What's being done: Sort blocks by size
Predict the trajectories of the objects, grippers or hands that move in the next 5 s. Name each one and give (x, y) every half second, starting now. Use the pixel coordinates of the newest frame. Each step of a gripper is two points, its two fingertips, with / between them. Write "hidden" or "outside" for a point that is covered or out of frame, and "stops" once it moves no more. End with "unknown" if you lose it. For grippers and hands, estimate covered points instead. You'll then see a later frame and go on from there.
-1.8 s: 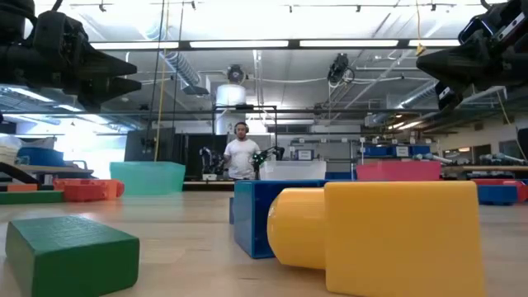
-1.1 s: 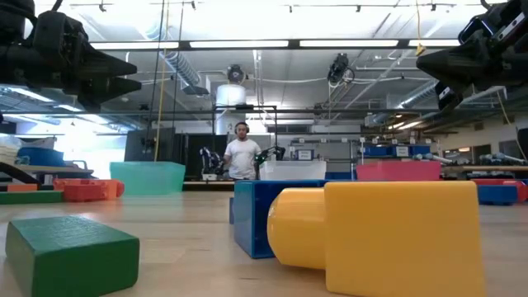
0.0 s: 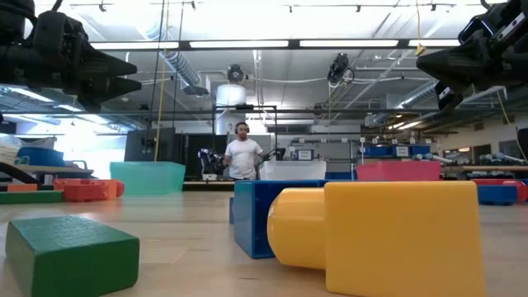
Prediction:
robot's right gripper: (418, 64)/(416, 66) (418, 64)/(416, 66) (418, 63)/(416, 65) (416, 60)/(415, 62) (411, 66)/(410, 67) (401, 53)/(401, 58) (376, 47)/(380, 54) (375, 85)/(382, 90) (394, 140)/(403, 142) (396, 172)/(417, 174) (408, 196)/(429, 198)

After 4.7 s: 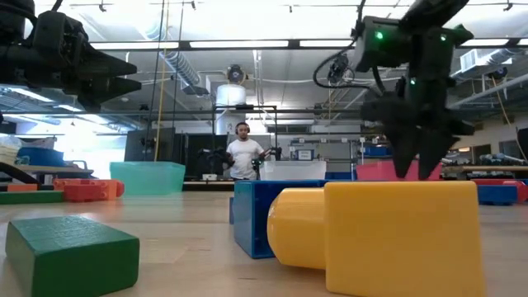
flat red block: hidden hidden hidden hidden (371, 119) (383, 140) (391, 163) hidden hidden hidden hidden
robot's right gripper: (402, 181)/(423, 182) (410, 201)/(429, 203) (419, 204)/(429, 204) (388, 172)/(397, 175) (357, 106)/(366, 111) (377, 152)/(387, 154) (379, 161)/(392, 163) (383, 133)/(396, 136) (384, 103)/(396, 109) (363, 95)/(374, 103) (305, 116)/(314, 126)

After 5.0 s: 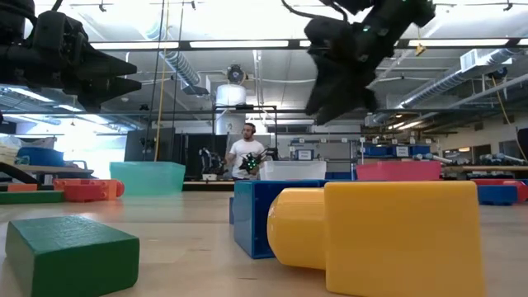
small red block: hidden hidden hidden hidden hidden (280, 153) (274, 104) (287, 148) hidden hidden hidden
robot's left gripper: (140, 85)/(135, 70) (140, 85)/(135, 70) (140, 85)/(135, 70) (140, 85)/(135, 70) (140, 84)/(135, 69) (140, 82)/(135, 67) (140, 82)/(135, 66) (140, 82)/(135, 66) (141, 79)/(136, 59) (137, 81)/(134, 60) (145, 78)/(153, 65)
robot's right gripper: (305, 116)/(314, 126) (273, 133)/(281, 141) (289, 179)/(295, 181) (290, 194)/(293, 194) (290, 198)/(292, 197) (275, 150)/(280, 154) (268, 105)/(276, 108) (279, 148)/(289, 151) (288, 139)/(301, 143) (320, 92)/(330, 98) (380, 94)/(388, 103)

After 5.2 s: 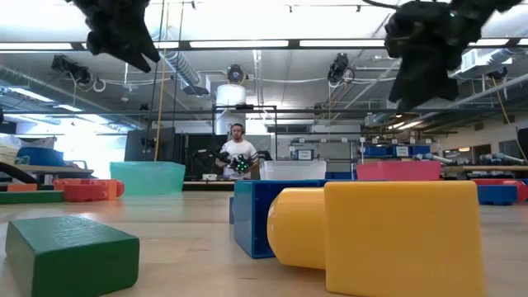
small red block: (84, 193) (84, 193) (84, 193) (84, 193) (84, 193) (84, 193) (87, 193) (87, 193) (143, 150) (220, 98) (276, 111)
robot's left gripper: (150, 72)/(159, 62) (141, 100)/(156, 92) (87, 119)/(99, 120) (72, 139)/(75, 139) (77, 161)/(94, 158) (78, 182)/(96, 186) (80, 196)/(97, 202) (77, 201)/(93, 206) (107, 184)/(119, 183) (237, 84)/(248, 75) (291, 115)/(297, 108)
robot's right gripper: (392, 104)/(398, 115) (393, 90)/(393, 108) (398, 84)/(396, 103) (382, 68)/(380, 88) (362, 64)/(363, 83) stops

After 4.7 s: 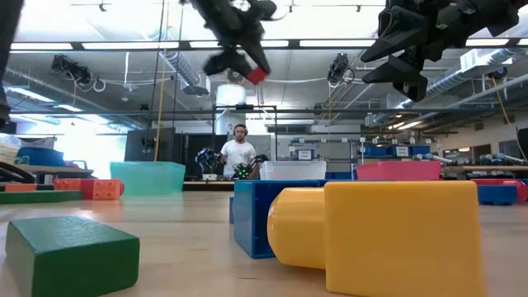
small red block: (257, 75) (290, 134) hidden hidden hidden hidden hidden hidden hidden hidden hidden
hollow blue block: (282, 218) (282, 218) (282, 218) (282, 218) (282, 218) (282, 218) (282, 218) (282, 218) (278, 218) (255, 219) (248, 219)
robot's left gripper: (261, 85)/(269, 77) (291, 142)/(299, 137) (286, 154)/(296, 149) (286, 109)/(293, 103) (256, 68)/(264, 57) (205, 76)/(211, 63) (187, 89)/(191, 78) (180, 87)/(181, 75) (180, 84)/(181, 71) stops
robot's right gripper: (362, 63)/(363, 82) (357, 66)/(361, 85) (354, 68)/(360, 87) (354, 68)/(360, 86) (352, 62)/(355, 79) (359, 15)/(352, 42) (391, 22)/(367, 45) (435, 149)/(374, 145) (442, 200)/(362, 189) (451, 251)/(364, 234) (437, 256)/(393, 247)

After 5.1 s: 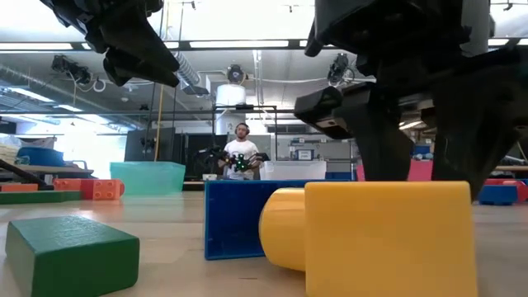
pink rectangular block: hidden (388, 95) (356, 44) (366, 80) hidden hidden hidden hidden hidden hidden hidden
robot's left gripper: (178, 83)/(178, 69) (184, 73)/(184, 58) (198, 87)/(203, 72) (207, 101)/(216, 92) (207, 105)/(216, 97) (210, 101)/(219, 94) (208, 102)/(217, 95) (175, 89)/(178, 83) (118, 79)/(97, 72) (39, 103)/(3, 92) outside
robot's right gripper: (444, 257)/(399, 248) (421, 100)/(397, 111) (365, 49)/(373, 55) (372, 111)/(381, 113) (383, 163)/(391, 164) (380, 166)/(395, 167) (383, 129)/(396, 133) (375, 103)/(385, 108) (390, 107)/(401, 112) (408, 120)/(420, 125) (414, 117)/(421, 122)

